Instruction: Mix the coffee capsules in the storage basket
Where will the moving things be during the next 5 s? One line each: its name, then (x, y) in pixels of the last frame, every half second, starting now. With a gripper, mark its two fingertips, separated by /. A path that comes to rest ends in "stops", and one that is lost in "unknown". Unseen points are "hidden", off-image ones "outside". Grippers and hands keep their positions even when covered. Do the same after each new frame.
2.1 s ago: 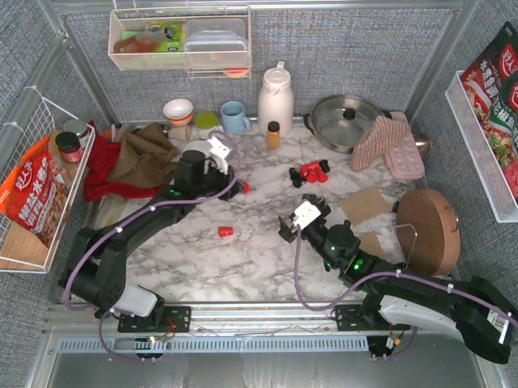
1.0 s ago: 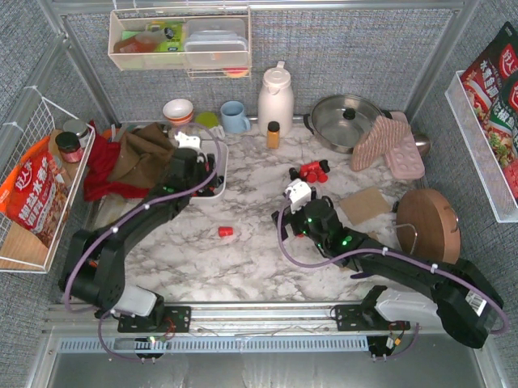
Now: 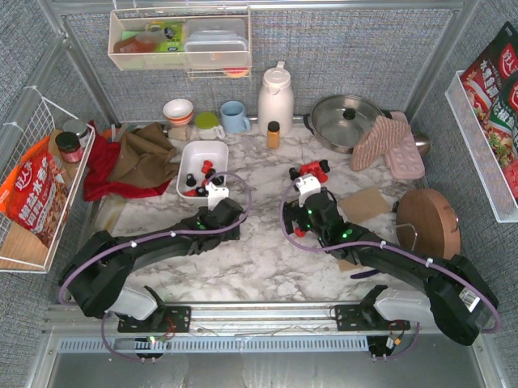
red coffee capsule: (299, 232) (299, 232) (299, 232) (299, 232) (300, 232) (300, 232) (302, 234) (301, 233) (292, 225) (272, 230) (272, 237)
robot's left gripper: (215, 230)/(236, 229) (219, 230)/(233, 230) (220, 228)/(233, 227) (219, 206)/(233, 205) (195, 172)/(208, 168) (186, 173)/(211, 165) (179, 181)/(204, 172) (183, 187)/(208, 179) (206, 191)/(230, 190) (241, 203)/(259, 211) (255, 222)/(266, 233)
robot's right gripper: (284, 216)/(309, 205) (285, 215)/(311, 206) (291, 216)/(314, 220) (300, 219)/(314, 226) (300, 223)/(313, 230) (301, 224)/(314, 232) (302, 226)/(312, 232) (303, 228)/(306, 230) (287, 217)/(293, 216) (262, 241)/(264, 233) (265, 237)/(268, 229)

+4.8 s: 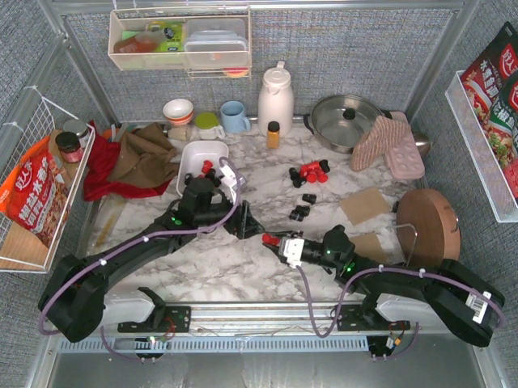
red coffee capsule: (270, 239) (274, 233) hidden (251, 200) hidden (219, 185) (219, 185) hidden (219, 185) stops
robot's left gripper: (253, 218)/(265, 229) (267, 225)/(276, 235) (275, 227)/(281, 231) (248, 201)/(254, 202) (205, 184)/(216, 183) (190, 184)/(216, 177) (191, 190)/(214, 180) (208, 199)/(230, 190) (199, 196)/(222, 188) (193, 199)/(216, 192) (191, 202)/(215, 195)
robot's right gripper: (263, 241)/(265, 233) (268, 234)/(270, 227) (269, 233)/(272, 226) (275, 221)/(284, 207) (286, 218)/(292, 210) (289, 218)/(297, 212) (286, 216)/(294, 210) (280, 223)/(289, 215) (272, 212)/(297, 206) (276, 214)/(296, 218) (275, 211)/(291, 210)

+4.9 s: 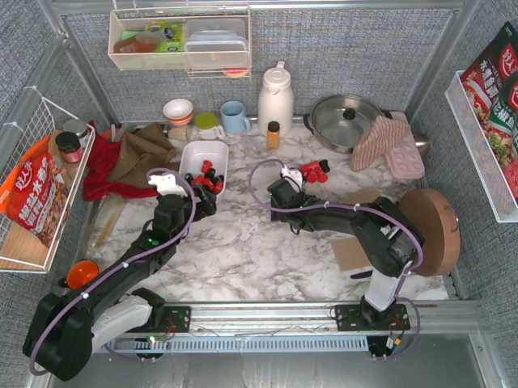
black coffee capsule: hidden hidden hidden hidden (264, 214) (253, 197) hidden hidden hidden hidden hidden
black coffee capsule: hidden hidden hidden hidden (310, 209) (310, 209) hidden hidden hidden hidden (268, 227)
robot's left gripper: (191, 202)/(215, 195) (191, 202)/(215, 195) (211, 202)/(233, 200) (251, 204)/(268, 211) (259, 213)/(272, 219) (246, 193)/(255, 195) (194, 165)/(205, 161) (189, 159)/(213, 152) (197, 176)/(221, 170) (208, 185)/(230, 179) (244, 205)/(260, 211)
robot's right gripper: (276, 211)/(292, 211) (276, 211)/(286, 208) (275, 218)/(281, 215) (262, 225)/(266, 218) (262, 222)/(266, 215) (262, 215)/(274, 200) (304, 187)/(324, 188) (303, 204)/(323, 207) (302, 206)/(315, 208) (290, 211)/(302, 209) (262, 232)/(268, 220)

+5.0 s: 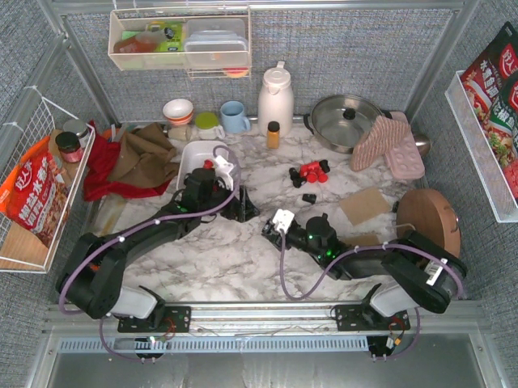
black coffee capsule: (268, 227) (265, 220) (262, 219) hidden hidden hidden hidden hidden (201, 158) stops
black coffee capsule: (309, 198) (309, 198) (309, 198) hidden hidden hidden hidden hidden (271, 221) (267, 220) (264, 219)
robot's left gripper: (245, 206)/(260, 212) (258, 217)/(268, 224) (264, 214)/(267, 216) (215, 163)/(221, 162) (193, 157)/(217, 152) (188, 166)/(213, 161) (191, 169)/(215, 165) (197, 172)/(220, 168) (232, 188)/(252, 193) (257, 207)/(270, 214) (265, 218)/(274, 225)
robot's right gripper: (262, 232)/(268, 220) (260, 227)/(266, 214) (259, 222)/(268, 207) (284, 191)/(303, 183) (299, 196)/(320, 197) (299, 197)/(319, 199) (300, 194)/(317, 195) (302, 194)/(315, 195) (272, 216)/(281, 207) (260, 225)/(265, 211) (259, 224)/(265, 210)

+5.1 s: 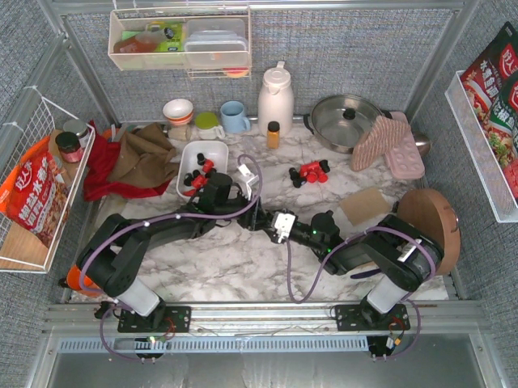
black coffee capsule: (263, 219) (255, 197) hidden hidden hidden hidden hidden hidden hidden hidden hidden
black coffee capsule: (298, 182) (298, 182) hidden hidden hidden hidden hidden hidden hidden hidden (283, 218)
robot's left gripper: (267, 219)/(274, 225) (253, 198)/(259, 200) (201, 166)/(222, 163) (186, 163)/(209, 154) (187, 165)/(210, 155) (192, 167)/(215, 159) (194, 170)/(217, 162) (193, 171)/(217, 163) (197, 171)/(221, 163) (232, 183)/(251, 184) (261, 201)/(275, 209)
robot's right gripper: (260, 224)/(265, 210) (262, 216)/(278, 193) (299, 173)/(327, 174) (302, 177)/(323, 181) (296, 172)/(312, 179) (297, 176)/(312, 184) (299, 179)/(311, 186) (299, 182)/(309, 187) (301, 192)/(308, 195) (284, 214)/(291, 211) (276, 222)/(281, 215)

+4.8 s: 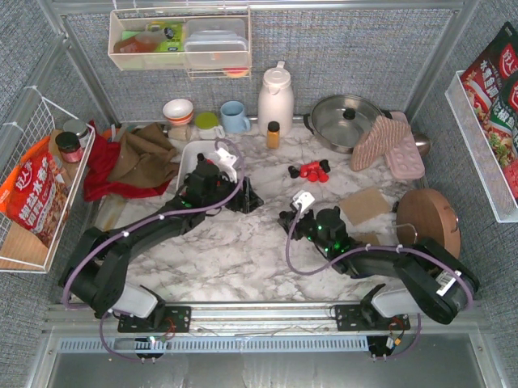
black coffee capsule: (284, 217) (282, 219) (280, 221) hidden hidden hidden hidden hidden (194, 166) stops
red coffee capsule: (305, 170) (305, 170) (305, 170) hidden hidden hidden hidden hidden (290, 205) (278, 206) (263, 210)
robot's left gripper: (249, 196)/(264, 202) (270, 207)/(283, 215) (280, 216)/(287, 221) (258, 193)/(263, 194) (199, 153)/(205, 151) (191, 154)/(212, 149) (188, 162)/(213, 156) (196, 167)/(219, 162) (228, 174)/(251, 184) (253, 192)/(268, 216) (261, 191)/(274, 214)
robot's right gripper: (278, 218)/(284, 213) (273, 223)/(277, 216) (274, 223)/(279, 216) (273, 215)/(291, 198) (293, 177)/(310, 177) (298, 167)/(313, 168) (296, 168)/(307, 169) (301, 170)/(306, 170) (295, 182)/(301, 181) (275, 204)/(279, 202) (264, 211)/(267, 207)

